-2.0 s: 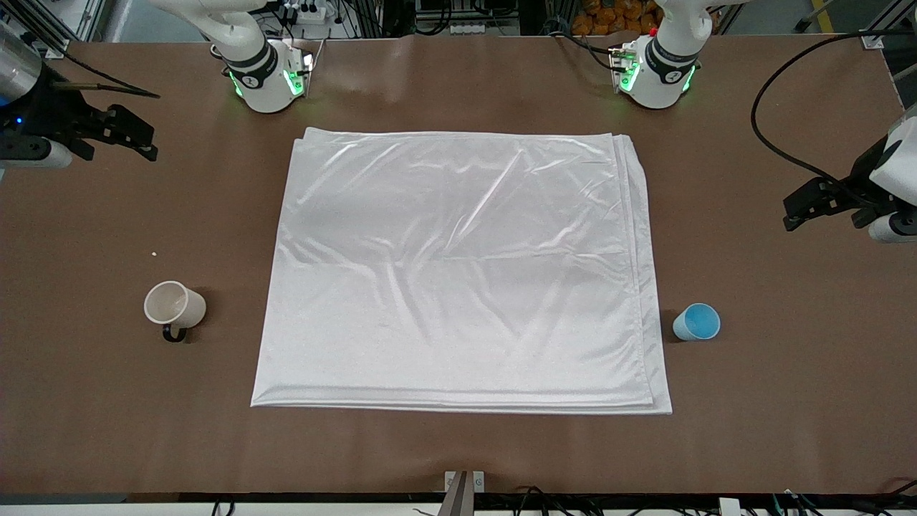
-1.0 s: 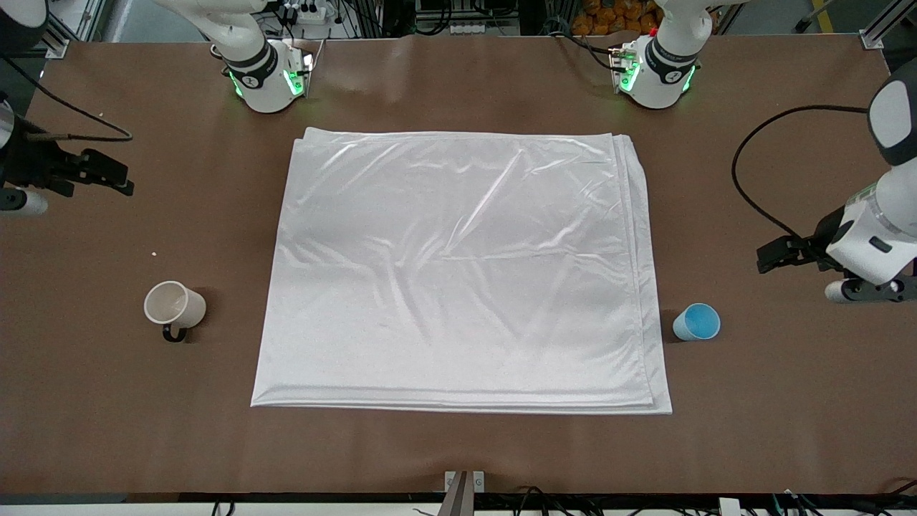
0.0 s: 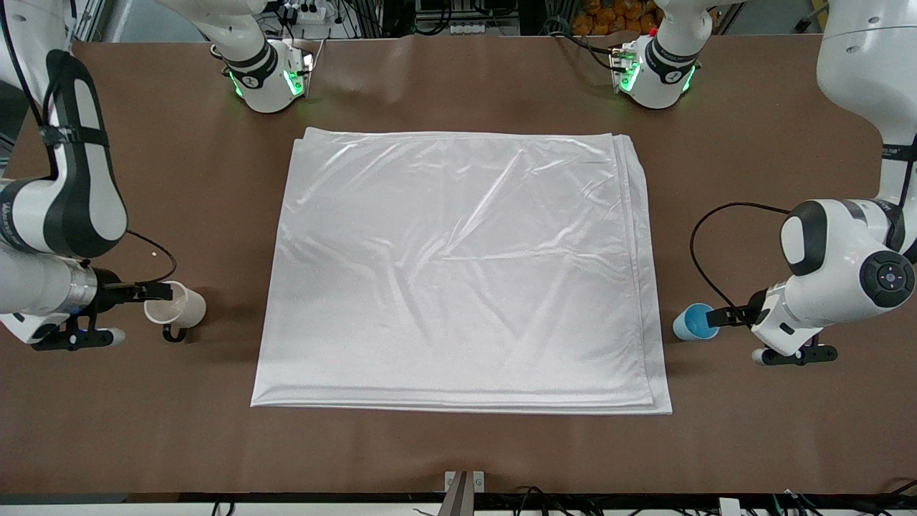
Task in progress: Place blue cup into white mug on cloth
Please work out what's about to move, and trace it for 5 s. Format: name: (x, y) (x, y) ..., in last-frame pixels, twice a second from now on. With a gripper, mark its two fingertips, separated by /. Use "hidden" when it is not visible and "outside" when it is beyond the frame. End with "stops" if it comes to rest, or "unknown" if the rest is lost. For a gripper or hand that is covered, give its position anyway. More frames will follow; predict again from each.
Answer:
white mug with black handle: (175, 308) (175, 308) (175, 308) (175, 307) (177, 303) (204, 290) (276, 278) (341, 269) (403, 261) (449, 254) (458, 259)
blue cup: (696, 322) (696, 322) (696, 322) (697, 322) (698, 322) (701, 323) (711, 326) (697, 322) (676, 317) (632, 305) (582, 288)
robot's left gripper: (711, 323)/(752, 320) (704, 320)/(744, 317) (700, 319)/(738, 316) (700, 321)/(728, 319) (709, 323)/(711, 323) (711, 326)/(712, 326) (723, 330)/(725, 330) (718, 328)/(720, 328) (689, 323)/(692, 323) (646, 313)/(648, 314) (597, 296)/(599, 296)
robot's right gripper: (124, 298)/(168, 295) (135, 324)/(175, 317) (138, 332)/(177, 327) (162, 330)/(177, 328) (171, 326)/(178, 325) (193, 313)/(201, 312) (268, 302)/(275, 303) (335, 292)/(343, 294) (387, 285)/(394, 289) (431, 276)/(437, 280) (440, 279)/(446, 284)

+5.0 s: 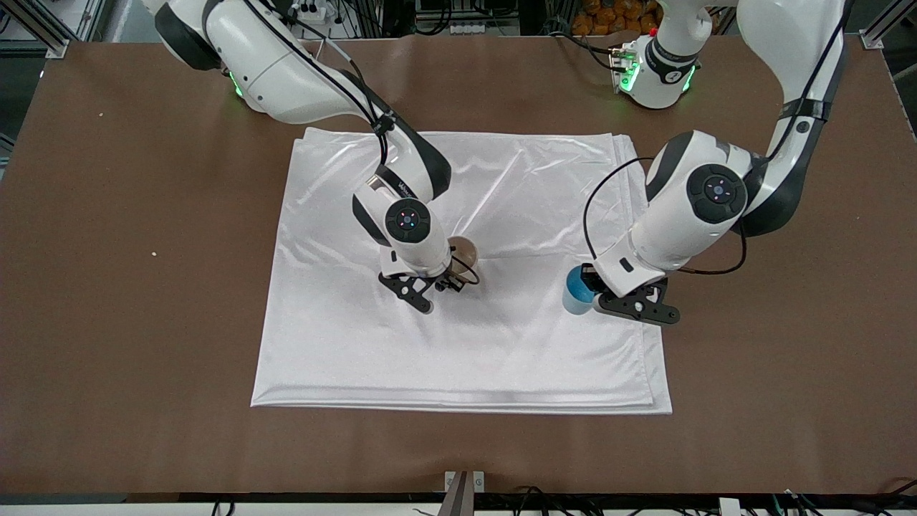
blue cup: (582, 288) (544, 274) (505, 259) (471, 249) (460, 252) stops
robot's left gripper: (597, 296)/(599, 296) (560, 280)/(562, 280) (522, 260)/(524, 260) (480, 246)/(482, 246) (473, 249)/(475, 249) (468, 249)/(470, 249) (454, 257)/(484, 255) (499, 258)/(546, 249) (620, 234)/(675, 222) (716, 214)/(777, 215) (737, 212)/(795, 217)
robot's right gripper: (440, 279)/(446, 284) (419, 283)/(439, 299) (332, 293)/(369, 309) (238, 293)/(282, 300) (177, 272)/(224, 277) (146, 201)/(197, 206) (72, 171)/(128, 173) (68, 174)/(123, 175) stops

